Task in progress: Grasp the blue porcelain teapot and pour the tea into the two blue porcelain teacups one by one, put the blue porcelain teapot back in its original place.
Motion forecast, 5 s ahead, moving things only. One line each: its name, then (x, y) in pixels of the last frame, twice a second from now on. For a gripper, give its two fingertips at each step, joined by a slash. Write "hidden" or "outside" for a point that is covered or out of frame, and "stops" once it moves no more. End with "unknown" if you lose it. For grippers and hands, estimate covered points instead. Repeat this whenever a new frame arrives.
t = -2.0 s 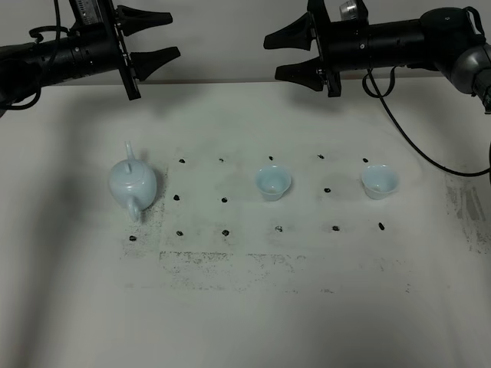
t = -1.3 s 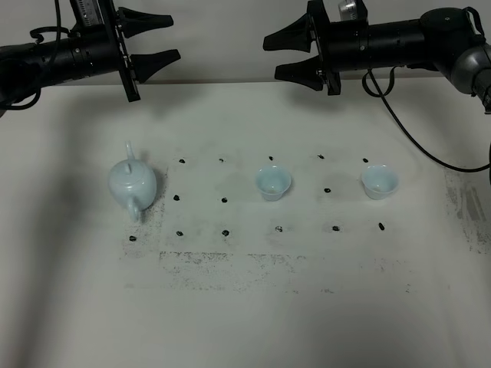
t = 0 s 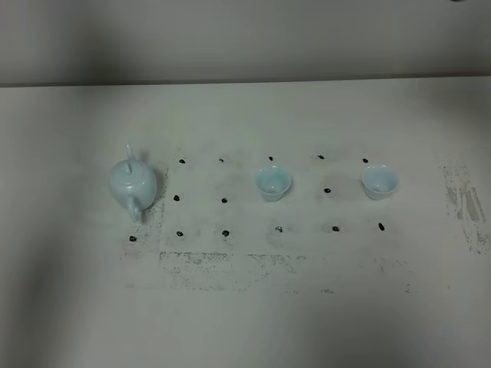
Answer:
left gripper: outside outside outside outside outside outside outside outside outside (236, 75)/(269, 87) (271, 146)/(298, 165)

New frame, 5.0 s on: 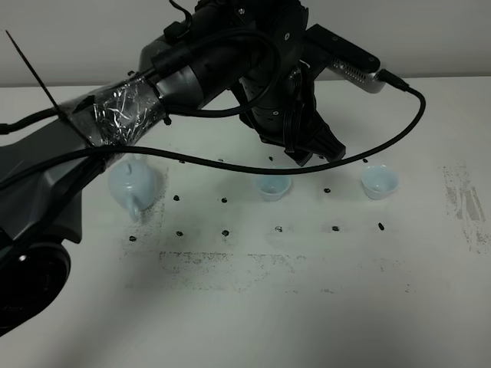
left gripper: (276, 143)/(303, 161) (210, 189)/(237, 206) (158, 219)/(185, 235) (149, 222)/(174, 238) (132, 220)/(154, 240) (119, 218)/(142, 237) (94, 214)/(120, 230) (59, 208)/(85, 222) (50, 209)/(76, 223) (63, 212)/(86, 228) (74, 211)/(97, 227)

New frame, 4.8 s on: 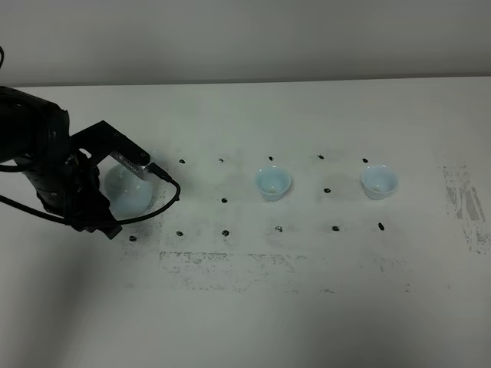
blue porcelain teapot: (129, 188) (129, 188) (129, 188) (129, 188) (129, 188) (129, 188) (129, 186) (129, 185) (130, 182) (137, 176) (143, 167)
left gripper: (71, 212)/(94, 228) (80, 209)/(102, 224) (89, 207)/(109, 220) (93, 206)/(110, 217) (97, 208)/(109, 215) (100, 209)/(107, 213) (102, 209)/(106, 212) (102, 207)/(106, 210) (104, 205)/(107, 208) (110, 197)/(114, 200) (116, 188)/(120, 191)

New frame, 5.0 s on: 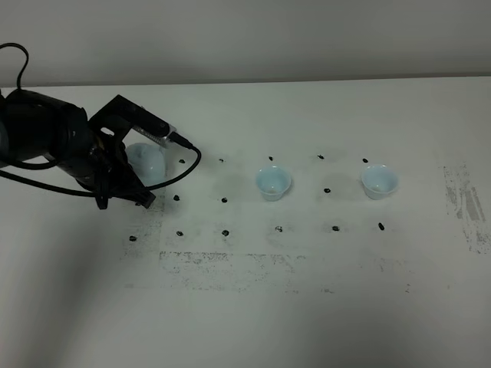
blue porcelain teapot: (143, 167) (145, 139) (186, 124) (248, 109) (287, 106) (314, 113) (332, 120) (345, 123) (349, 133) stops
left gripper: (116, 188)/(120, 191) (116, 149)/(120, 153) (155, 121)/(156, 125) (217, 101)/(218, 105) (257, 98)/(256, 102) (284, 104)/(283, 108) (303, 109)/(301, 114) (318, 108)/(316, 112) (324, 114)/(321, 118) stops

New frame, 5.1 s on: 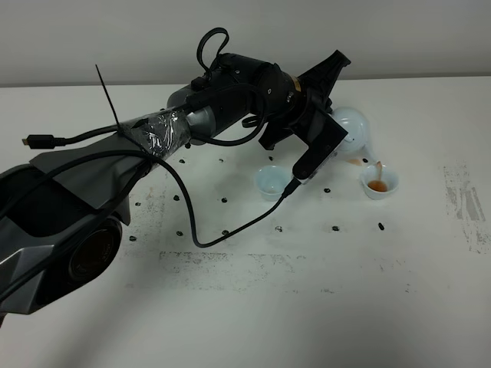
blue porcelain teapot: (348, 132) (347, 126) (349, 126) (348, 125) (347, 125) (347, 125) (347, 125) (351, 126) (374, 106) (377, 81) (357, 120)
left gripper: (325, 111)/(322, 115) (325, 106)/(322, 110) (327, 105)/(324, 108) (326, 104)/(323, 108) (325, 103)/(322, 107) (325, 103)/(322, 107) (325, 103)/(322, 107) (328, 106)/(325, 110) (345, 101)/(344, 105) (348, 96)/(350, 100) (331, 137)/(334, 140)

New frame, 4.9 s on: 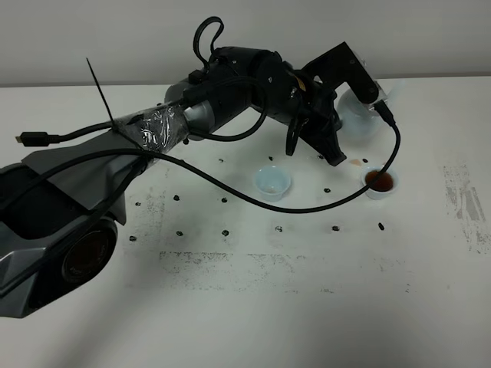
blue porcelain teapot: (360, 113) (348, 140) (344, 131) (325, 119) (274, 118) (223, 117) (192, 123) (201, 141) (211, 133) (219, 133) (228, 140)
left gripper: (334, 130)/(337, 134) (323, 157)/(326, 160) (319, 149)/(322, 153) (299, 137)/(302, 141) (247, 132)/(249, 136) (194, 126)/(196, 130) (162, 126)/(163, 131) (171, 138)/(172, 143) (181, 128)/(181, 133) (190, 125)/(188, 130) (201, 127)/(199, 131)

